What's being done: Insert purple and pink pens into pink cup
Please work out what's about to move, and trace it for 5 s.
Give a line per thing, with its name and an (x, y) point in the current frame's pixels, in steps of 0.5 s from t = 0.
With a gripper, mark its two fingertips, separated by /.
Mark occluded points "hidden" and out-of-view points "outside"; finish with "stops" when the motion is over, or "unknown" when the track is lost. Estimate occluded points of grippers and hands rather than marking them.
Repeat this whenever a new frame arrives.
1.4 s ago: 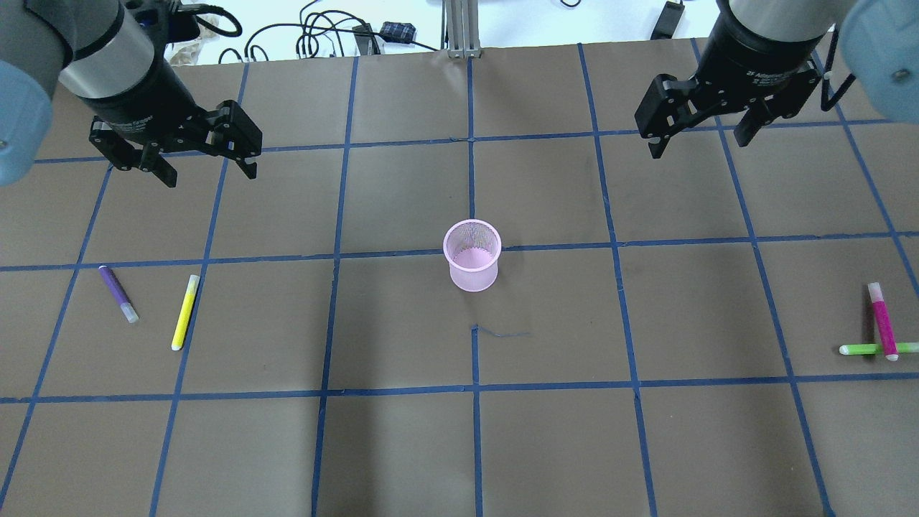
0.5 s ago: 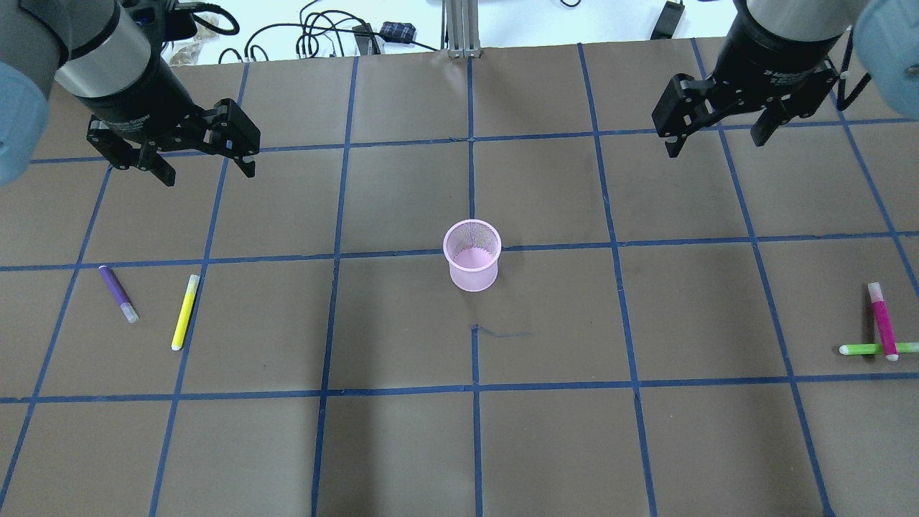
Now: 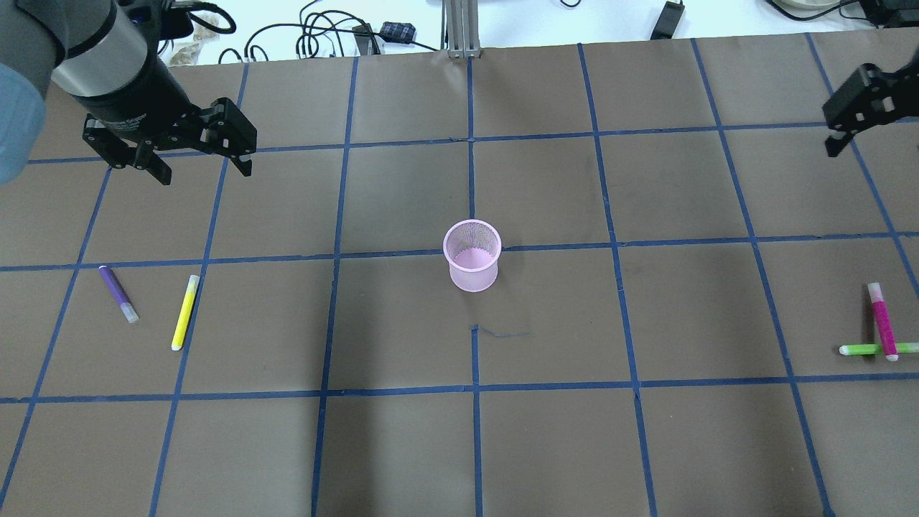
pink pen: (883, 320) (883, 320) (883, 320) (883, 320) (883, 320) (883, 320) (883, 320) (883, 320) (885, 319) (891, 295) (821, 275)
robot's left gripper: (174, 180)/(247, 171) (118, 184)/(189, 166) (67, 200)/(135, 173) (52, 232)/(114, 202) (55, 243)/(111, 212) (48, 266)/(100, 233) (52, 277)/(99, 246) (72, 285)/(113, 256) (84, 284)/(118, 260) (89, 283)/(119, 262) (97, 281)/(119, 265)
robot's right gripper: (831, 151)/(918, 156) (902, 209)/outside (867, 291)/outside (847, 319)/(907, 329) (867, 337)/outside (874, 345)/(904, 349) (875, 349)/(904, 352) (881, 354)/(905, 357) (885, 354)/(900, 356) (905, 334)/(918, 336) (844, 301)/(858, 303)

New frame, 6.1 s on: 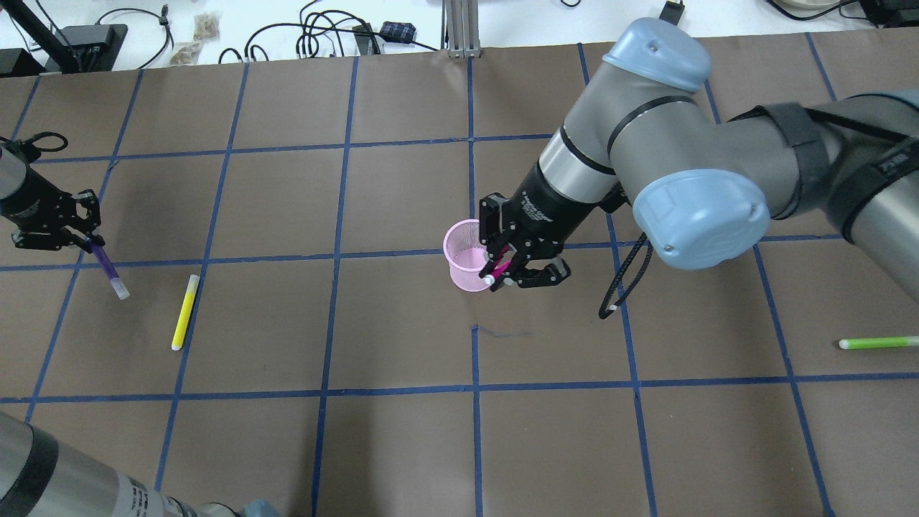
purple pen: (108, 267) (99, 221) (124, 190) (142, 186) (152, 183) (162, 180) (180, 170) (245, 148) (352, 144) (419, 161) hidden
pink pen: (503, 266) (442, 244) (442, 218) (452, 235) (457, 237) (462, 239) (468, 257) stops
robot's left gripper: (95, 251)/(104, 246) (80, 193)/(91, 188) (112, 161)/(123, 157) (128, 159)/(139, 154) (137, 159)/(147, 154) (147, 154)/(158, 150) (163, 144)/(173, 139) (226, 112)/(236, 107) (337, 111)/(347, 107) (399, 129)/(409, 124) (423, 147)/(432, 142)
robot's right gripper: (489, 276)/(498, 286) (402, 244)/(407, 256) (409, 198)/(412, 209) (407, 216)/(409, 227) (417, 210)/(419, 221) (423, 220)/(425, 230) (446, 205)/(453, 240) (503, 120)/(516, 176) (609, 133)/(659, 173) (665, 130)/(737, 138) (667, 144)/(736, 131)

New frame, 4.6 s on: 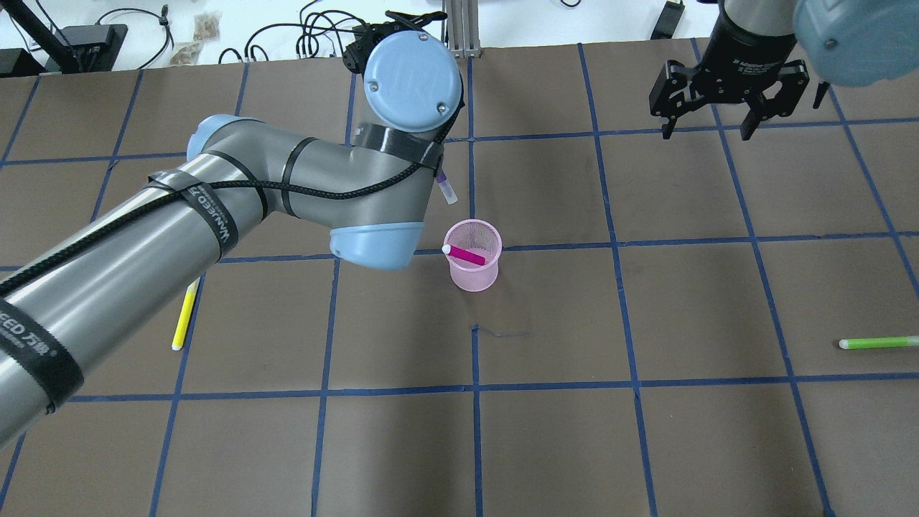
purple pen: (434, 165) hidden hidden hidden hidden hidden hidden hidden (467, 238) stops
robot's left gripper: (409, 131)/(419, 126) (425, 152)/(434, 147) (442, 169)/(452, 164) (446, 181)/(456, 177) (442, 190)/(464, 180) (430, 196)/(480, 174) (421, 174)/(477, 162) (346, 147)/(405, 141) (235, 139)/(301, 132) (210, 155)/(277, 142) (203, 188)/(272, 178)
robot's right gripper: (668, 134)/(740, 135) (666, 145)/(735, 131) (647, 142)/(714, 124) (635, 128)/(706, 123) (632, 131)/(702, 130) (631, 133)/(701, 131) (631, 129)/(701, 127) (627, 132)/(697, 131) (634, 130)/(709, 130) stops

